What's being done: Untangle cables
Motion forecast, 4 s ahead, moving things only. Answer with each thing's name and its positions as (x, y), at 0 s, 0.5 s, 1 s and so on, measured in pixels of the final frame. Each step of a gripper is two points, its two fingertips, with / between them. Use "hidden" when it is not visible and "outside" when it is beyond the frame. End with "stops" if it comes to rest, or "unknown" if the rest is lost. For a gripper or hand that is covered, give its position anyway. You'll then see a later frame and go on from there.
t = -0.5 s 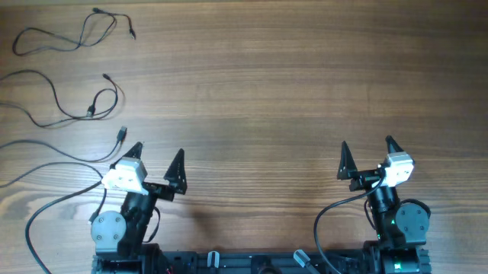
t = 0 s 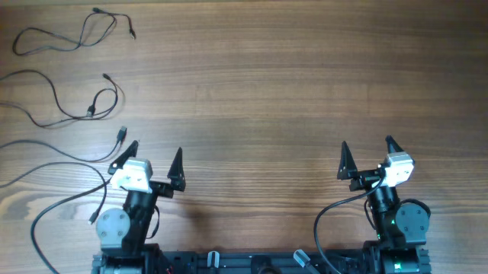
robot's left gripper: (136, 141)/(178, 147) (128, 145)/(168, 145) (122, 146)/(164, 144) stops

